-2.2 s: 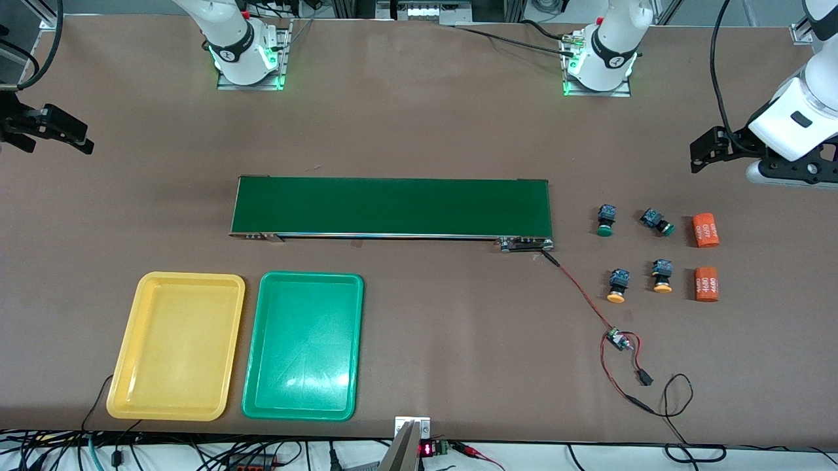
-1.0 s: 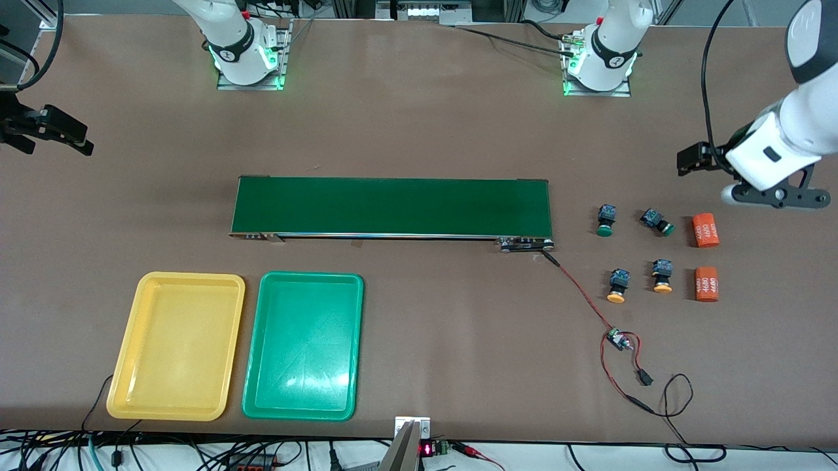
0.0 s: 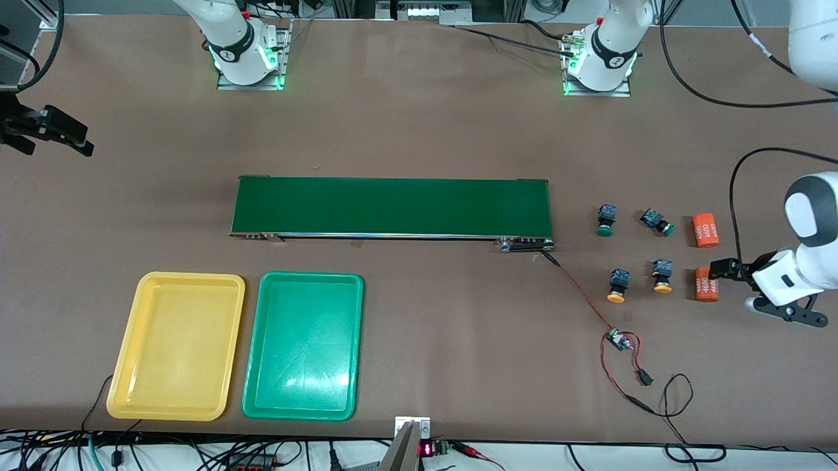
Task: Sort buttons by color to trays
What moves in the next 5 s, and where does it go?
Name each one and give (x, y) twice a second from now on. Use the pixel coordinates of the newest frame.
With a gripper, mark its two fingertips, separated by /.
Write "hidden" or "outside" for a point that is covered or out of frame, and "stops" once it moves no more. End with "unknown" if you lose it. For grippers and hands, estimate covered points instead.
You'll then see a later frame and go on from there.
orange cylinder: (707, 284) (707, 284) (706, 285) (700, 279) (621, 254) (533, 224) (501, 203) (501, 205) (498, 207) (489, 207) (481, 207)
robot's left gripper: (711, 276)/(752, 287) (700, 286)/(738, 297) (696, 287)/(716, 292) (691, 278)/(711, 287) (622, 250)/(635, 267) (533, 211)/(533, 231) (511, 199)/(507, 217) (514, 193)/(507, 225) (542, 206)/(554, 243) (581, 232)/(613, 256) (620, 261)/(658, 269)

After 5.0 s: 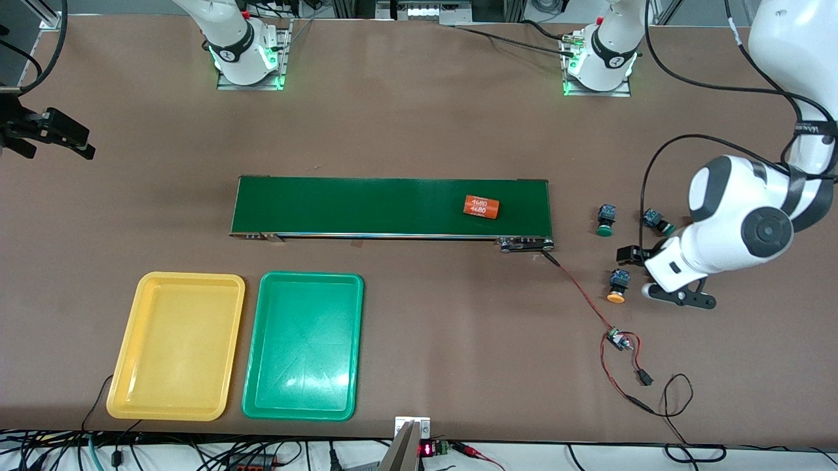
orange cylinder: (481, 207) (473, 207) (465, 207) (457, 206) (449, 206) (440, 205) (431, 204) (423, 204) (414, 204) (406, 204) (397, 204)
yellow push button: (618, 285) (618, 285) (618, 285) hidden hidden hidden (498, 205) (493, 205) (484, 205) (475, 205) (467, 205)
robot's left gripper: (621, 261)/(659, 269) (608, 270)/(643, 278) (606, 283)/(634, 291) (601, 283)/(616, 287) (551, 241)/(568, 242) (508, 202)/(524, 202) (494, 211)/(527, 210) (550, 236)/(589, 227) (627, 257)/(667, 257) (653, 276)/(690, 283) (646, 273)/(672, 278)

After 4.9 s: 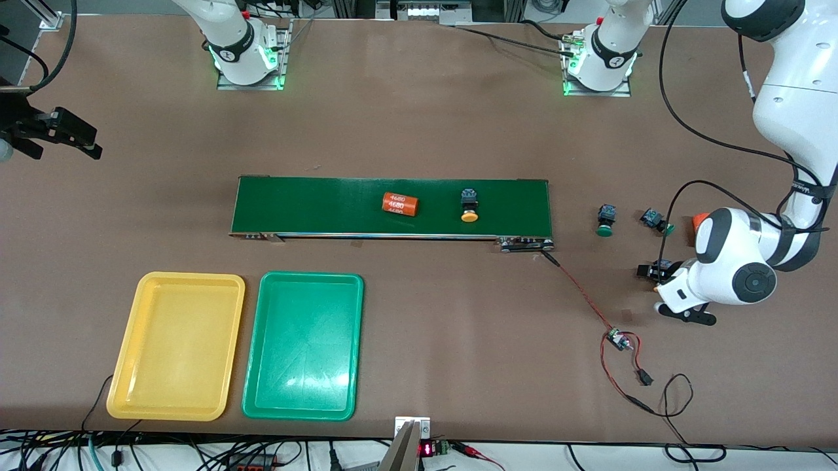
orange cylinder: (399, 204) (390, 204) (381, 204) (373, 204) (365, 203) (356, 203) (348, 203) (340, 203) (330, 203) (323, 203) (313, 201)
yellow push button: (469, 205) (460, 205) (451, 205) (443, 205) (434, 205) (426, 205) (417, 204) (409, 204) (399, 204) (391, 204) (383, 204)
yellow push button: (663, 275) (654, 271) (596, 240) (529, 210) (501, 205) (493, 206) (486, 206) (478, 207) (468, 207) (460, 207) (452, 207)
robot's left gripper: (643, 272)/(674, 279) (644, 270)/(660, 274) (581, 240)/(597, 243) (511, 204)/(526, 206) (494, 203)/(518, 206) (537, 222)/(575, 220) (603, 245)/(642, 245) (655, 247)/(694, 252) (704, 256)/(745, 255) (698, 241)/(736, 240) (686, 230)/(720, 228)
robot's right gripper: (42, 154)/(97, 155) (43, 154)/(97, 155) (43, 156)/(98, 157) (52, 171)/(105, 171) (48, 174)/(101, 175) (52, 177)/(104, 178) (75, 188)/(123, 189) (154, 213)/(197, 209) (239, 218)/(280, 213) (313, 205)/(353, 200) (339, 202)/(376, 196)

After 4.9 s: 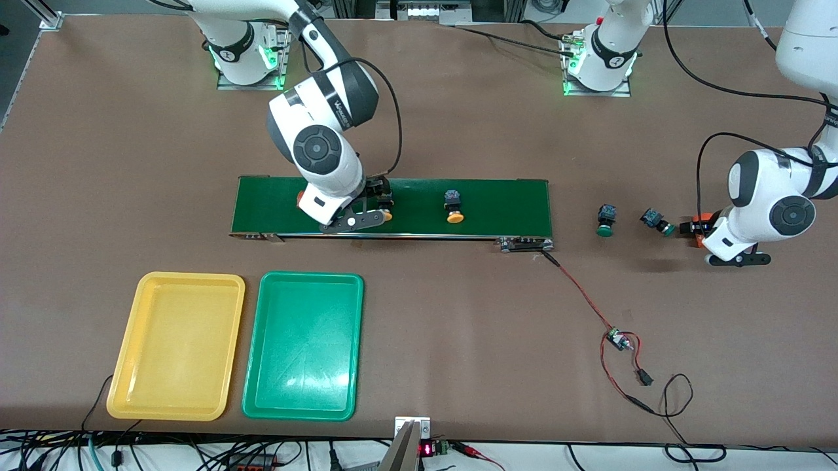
orange cylinder: (314, 201) (306, 201) (299, 201) (292, 201) (285, 201) (278, 201) (269, 201) (260, 201) (253, 201) (246, 201) (240, 200)
orange cylinder: (706, 230) (708, 235) (706, 239) (645, 231) (582, 221) (525, 212) (515, 204) (505, 200) (496, 200) (489, 202) (482, 202)
yellow push button: (384, 204) (376, 204) (372, 204) (345, 219) (318, 234) (286, 250) (230, 269) (209, 293) (209, 307) stops
yellow push button: (453, 207) (445, 207) (438, 207) (430, 206) (422, 206) (414, 205) (407, 205) (399, 205) (391, 205) (384, 205) (377, 205)
robot's left gripper: (686, 230)/(721, 228) (697, 237)/(717, 237) (695, 238)/(716, 243) (640, 232)/(655, 246) (578, 217)/(588, 235) (524, 204)/(530, 222) (510, 196)/(519, 225) (534, 204)/(556, 234) (600, 220)/(635, 238) (615, 213)/(651, 221) (592, 211)/(625, 219)
robot's right gripper: (338, 202)/(376, 196) (342, 204)/(378, 198) (350, 205)/(384, 201) (354, 208)/(369, 207) (347, 219)/(361, 218) (269, 253)/(284, 256) (209, 276)/(224, 277) (197, 305)/(211, 304) (204, 312)/(216, 311) (184, 290)/(224, 288) (237, 251)/(277, 250)

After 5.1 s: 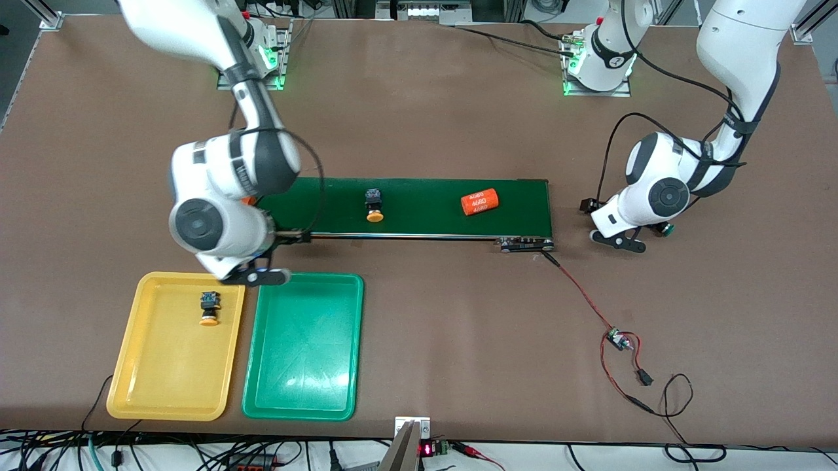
orange cylinder: (238, 199) (223, 196) (213, 194) stops
orange cylinder: (479, 201) (472, 201) (464, 201) (456, 201) (448, 201) (440, 201) (432, 201) (425, 201) (417, 201) (408, 200) (400, 201)
yellow push button: (375, 205) hidden hidden hidden (329, 222) (281, 248) (222, 280) (162, 313) (165, 313) (170, 312) (173, 311)
green push button: hidden hidden (593, 217) (556, 209) (519, 200) (506, 200) (499, 201) (491, 203) (483, 203) (475, 203) (467, 203)
green push button: (657, 221) (657, 221) (657, 221) (657, 221) (657, 221) (657, 221) (657, 221) (657, 221) (653, 223) (648, 224) (607, 215)
robot's left gripper: (587, 211)/(619, 219) (598, 216)/(612, 219) (587, 213)/(602, 217) (520, 191)/(535, 194) (508, 194)/(524, 197) (527, 206)/(563, 209) (626, 225)/(660, 214) (647, 231)/(675, 213) (638, 229)/(661, 213) (644, 225)/(656, 217) (586, 214)/(601, 210)
robot's right gripper: (260, 238)/(300, 238) (322, 203)/(360, 205) (338, 192)/(374, 195) (336, 198)/(361, 200) (328, 208)/(345, 210) (258, 242)/(275, 248) (189, 275)/(206, 278) (152, 305)/(170, 307) (147, 304)/(165, 306) (161, 303)/(178, 305) (155, 309)/(194, 313)

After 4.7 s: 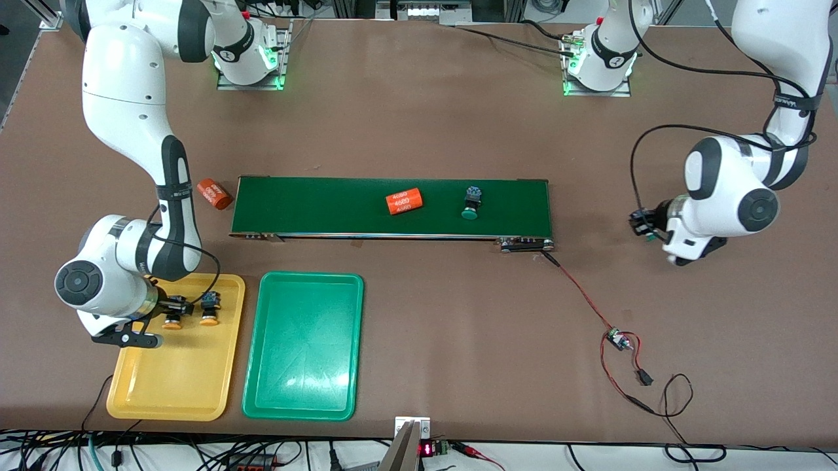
orange cylinder: (405, 200) (396, 201) (387, 201) (380, 201) (371, 201) (363, 200) (356, 200) (348, 200) (340, 200) (332, 200) (324, 200)
green push button: (471, 203) (464, 203) (456, 203) (447, 203) (439, 203) (431, 203) (424, 203) (419, 203) hidden hidden hidden
green push button: (646, 225) (571, 206) (526, 199) (511, 202) (503, 204) (495, 204) (487, 204) (479, 204) (471, 204) (463, 204) (456, 204)
robot's left gripper: (630, 222)/(643, 216) (550, 202)/(566, 200) (510, 200)/(524, 200) (503, 205)/(533, 205) (562, 207)/(604, 208) (661, 171)/(710, 179) (686, 156)/(740, 158) (691, 166)/(747, 168) stops
robot's right gripper: (156, 307)/(184, 310) (157, 298)/(198, 300) (171, 269)/(213, 272) (170, 253)/(213, 259) (190, 250)/(234, 254) (260, 233)/(305, 229) (329, 198)/(373, 195) (355, 185)/(396, 187) (377, 191)/(414, 196) (385, 199)/(419, 203) (392, 202)/(408, 204)

